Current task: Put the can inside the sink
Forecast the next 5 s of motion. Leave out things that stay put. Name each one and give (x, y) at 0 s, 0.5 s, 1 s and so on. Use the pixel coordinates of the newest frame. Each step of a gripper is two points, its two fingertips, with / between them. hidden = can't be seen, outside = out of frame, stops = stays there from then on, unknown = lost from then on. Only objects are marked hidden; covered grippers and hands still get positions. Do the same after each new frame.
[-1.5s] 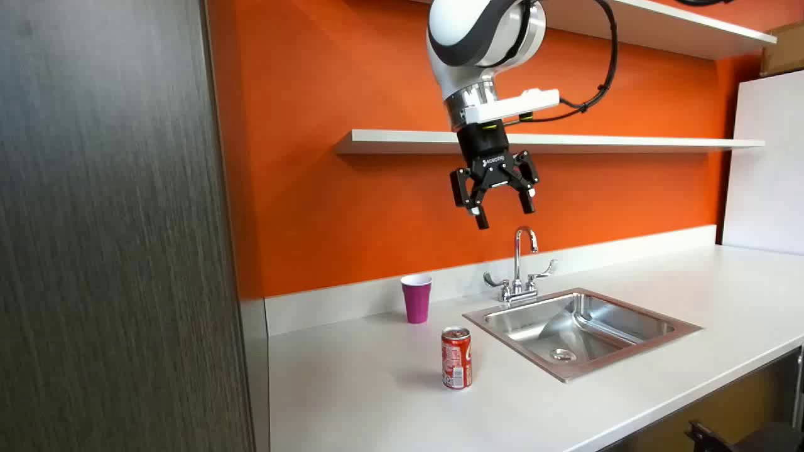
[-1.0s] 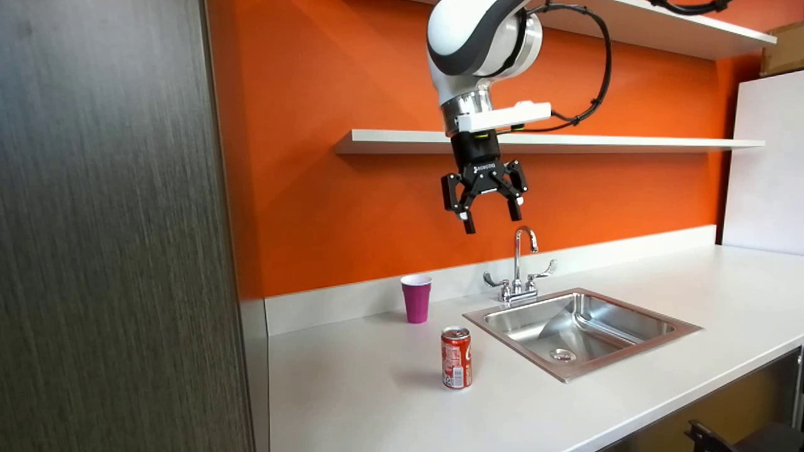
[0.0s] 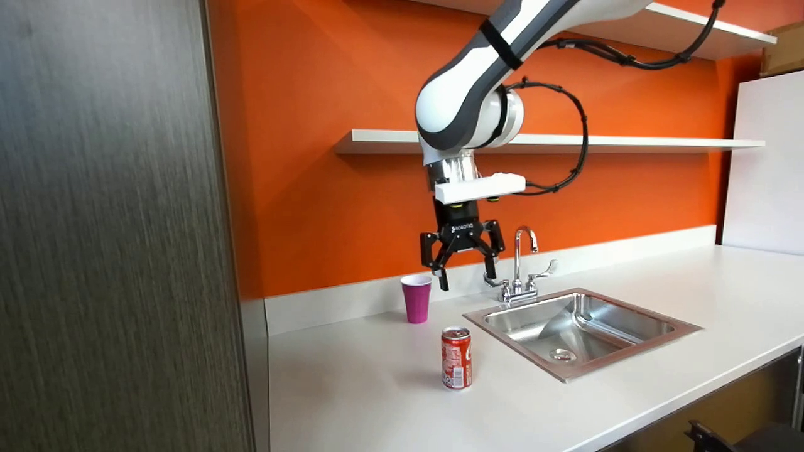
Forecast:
red soda can: (456, 358) (456, 358) (456, 358) (456, 358) (456, 358) (456, 358) (456, 358) (456, 358) (456, 357) (455, 350) (456, 336)
gripper: (490, 277)/(448, 288) (485, 299)/(442, 310) (482, 311)/(439, 320) (480, 319)/(438, 328) (473, 326)/(432, 335) (473, 333)/(432, 343) (475, 336)/(434, 346) (476, 339)/(435, 349) (475, 344)/(439, 352) (467, 349)/(439, 354) (470, 327)/(442, 332)

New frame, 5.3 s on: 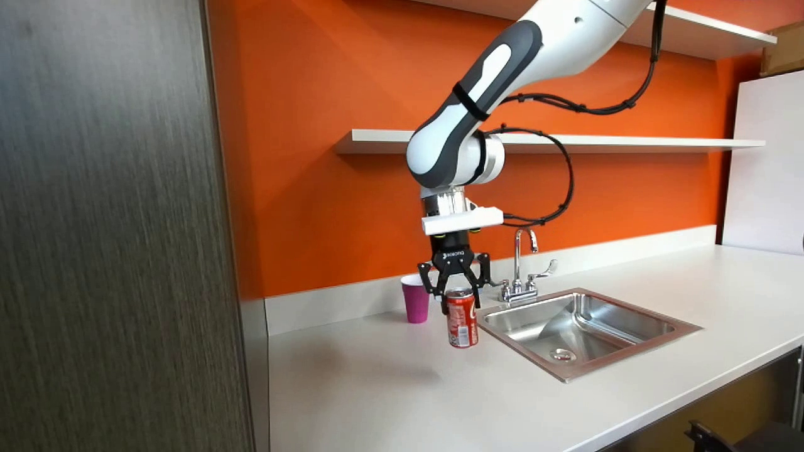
red soda can: (461, 318) (484, 300) (528, 299) (557, 312) (557, 329) (552, 340) (549, 351) stops
gripper: (476, 308)/(448, 314) (496, 291)/(470, 296) (540, 292)/(514, 294) (572, 306)/(545, 306) (571, 323)/(545, 321) (565, 340)/(540, 337) (562, 350)/(537, 347) (559, 352)/(535, 349) (562, 349)/(530, 345) (566, 331)/(530, 327) (583, 311)/(545, 313)

